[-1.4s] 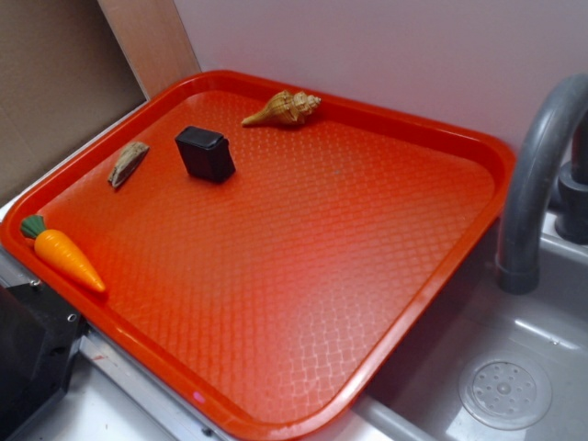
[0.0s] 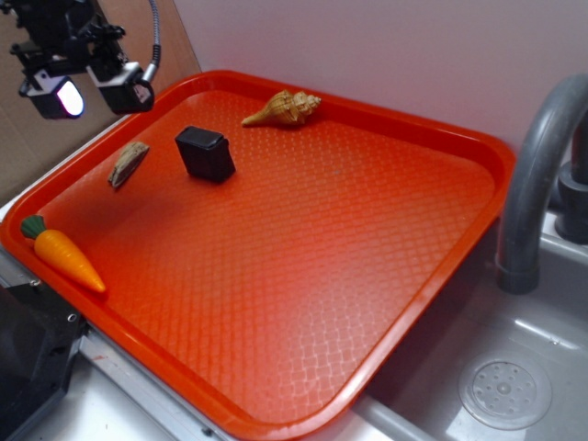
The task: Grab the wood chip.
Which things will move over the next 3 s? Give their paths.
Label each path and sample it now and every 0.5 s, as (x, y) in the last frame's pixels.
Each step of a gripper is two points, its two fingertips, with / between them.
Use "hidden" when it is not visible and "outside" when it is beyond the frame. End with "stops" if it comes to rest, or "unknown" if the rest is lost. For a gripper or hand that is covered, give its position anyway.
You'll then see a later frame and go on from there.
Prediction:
wood chip: (128, 164) (128, 164) (128, 164) (132, 164) (137, 162) (111, 155) (105, 125)
robot's right gripper: (76, 113)/(131, 107) (85, 139)/(139, 135) (102, 161)/(155, 160) (112, 171)/(162, 170) (120, 170)/(149, 169) (104, 156)/(136, 157) (103, 103)/(136, 104)

